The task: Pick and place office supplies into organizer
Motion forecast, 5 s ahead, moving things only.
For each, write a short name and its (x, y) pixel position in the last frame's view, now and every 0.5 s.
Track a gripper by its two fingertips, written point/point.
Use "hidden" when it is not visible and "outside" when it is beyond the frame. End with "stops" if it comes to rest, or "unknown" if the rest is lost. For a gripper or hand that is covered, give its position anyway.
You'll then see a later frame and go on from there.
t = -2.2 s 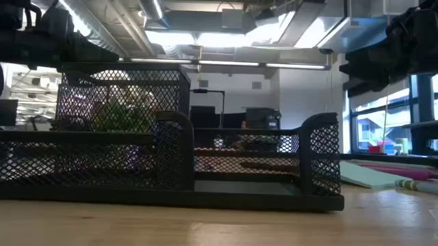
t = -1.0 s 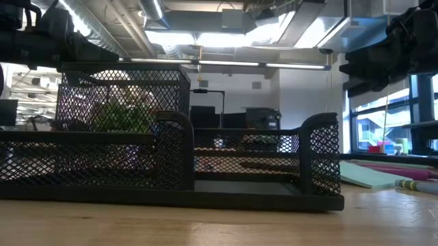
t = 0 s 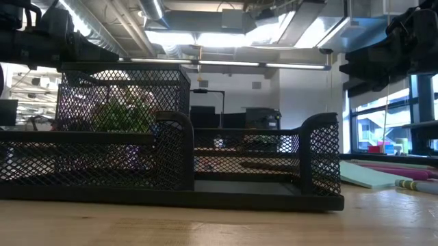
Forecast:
robot's right gripper: (345, 53)/(339, 64) (345, 52)/(339, 65) (345, 51)/(340, 66) (345, 25)/(339, 41) (318, 31)/(318, 40) (288, 38)/(293, 42) (301, 85)/(296, 85) (328, 131)/(314, 128) (344, 161)/(325, 158) (343, 167)/(333, 166) (340, 167)/(334, 166)

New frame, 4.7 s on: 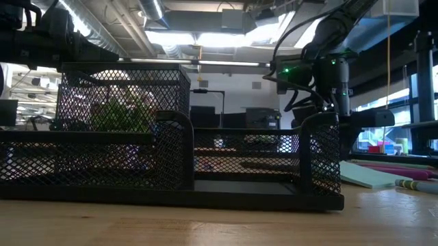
dark pen: (327, 162) (327, 162) (308, 131) (255, 67) (235, 42) (235, 41) (233, 38) (232, 36) stops
robot's left gripper: (120, 64)/(120, 60) (120, 64)/(120, 60) (120, 61)/(120, 56) (119, 39)/(119, 34) (155, 15)/(155, 21) (204, 12)/(201, 25) (225, 20)/(222, 32) (236, 28)/(232, 40) (239, 25)/(236, 37) (237, 32)/(236, 37) (237, 33)/(236, 35)
robot's right gripper: (341, 167)/(334, 166) (337, 163)/(332, 162) (299, 130)/(297, 130) (239, 54)/(239, 57) (237, 37)/(238, 43) (235, 31)/(236, 37) (234, 25)/(235, 31) (234, 23)/(235, 30) stops

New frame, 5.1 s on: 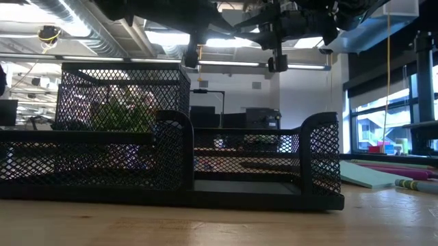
dark pen: (231, 35) (231, 35) (224, 21) (218, 8) (195, 5) (168, 4) (155, 22) (151, 56) (141, 74) (128, 83) (133, 101)
robot's left gripper: (236, 34)/(236, 35) (236, 34)/(236, 36) (230, 37)/(230, 39) (219, 2)/(220, 1) outside outside outside (170, 34)/(167, 29) (156, 73)/(153, 69) (142, 80)/(139, 77) (142, 84)/(136, 79)
robot's right gripper: (234, 22)/(235, 28) (234, 14)/(236, 36) (251, 45)/(247, 65) (256, 72)/(256, 85) (248, 62)/(247, 74) (245, 64)/(247, 77) (248, 68)/(251, 83) (249, 67)/(252, 83) (249, 67)/(252, 83) (248, 71)/(252, 85) (248, 71)/(252, 85)

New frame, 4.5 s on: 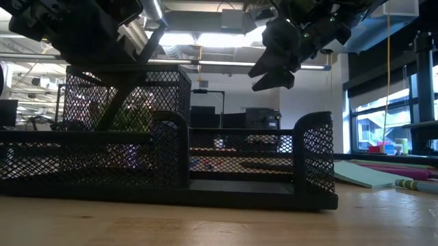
dark pen: (128, 83) (133, 101) (138, 120) (137, 122) stops
robot's left gripper: (142, 80)/(139, 77) (142, 84)/(136, 79) (142, 81)/(135, 76) (146, 54)/(138, 47) outside (151, 23)/(152, 20) (151, 34)/(152, 32) stops
robot's right gripper: (248, 71)/(252, 85) (248, 71)/(252, 85) (248, 71)/(252, 85) (248, 71)/(253, 85) (247, 70)/(253, 86) (263, 74)/(269, 83) (259, 117)/(271, 121) (243, 147)/(257, 147) (250, 173)/(261, 170) (254, 173)/(258, 172) (253, 165)/(255, 164)

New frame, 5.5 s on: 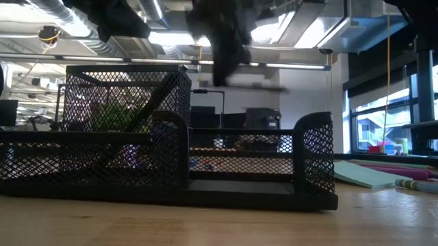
black pen: (250, 87) (202, 10) (183, 4) (174, 1) (173, 1) (174, 1) (173, 1) (172, 1) (149, 2) (136, 5) (136, 34)
robot's left gripper: (149, 35)/(150, 32) (144, 5)/(145, 1) outside outside outside outside outside outside outside outside (160, 40)/(158, 37)
robot's right gripper: (211, 72)/(212, 74) outside outside outside outside outside outside outside (205, 14)/(213, 33) (230, 52)/(242, 61) (230, 51)/(242, 62)

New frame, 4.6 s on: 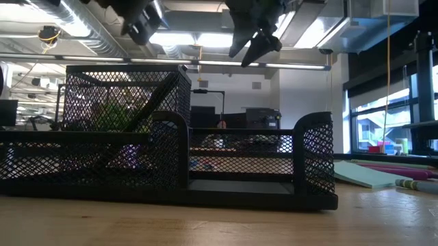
black pen: (135, 6) (137, 41) (139, 75) (134, 97) (130, 115) stops
robot's left gripper: outside (160, 54)/(158, 51) (152, 89)/(150, 87) (150, 88)/(145, 83) (153, 71)/(147, 65) (174, 9)/(171, 3) (169, 13)/(168, 10) (170, 27)/(170, 24) stops
robot's right gripper: (230, 52)/(242, 62) (229, 51)/(242, 61) (229, 49)/(242, 60) (229, 49)/(241, 60) (230, 50)/(242, 60) (263, 43)/(274, 53) (305, 65)/(313, 72) (356, 114)/(363, 118) (353, 118)/(358, 124) (380, 146)/(376, 145) (389, 172)/(383, 164)

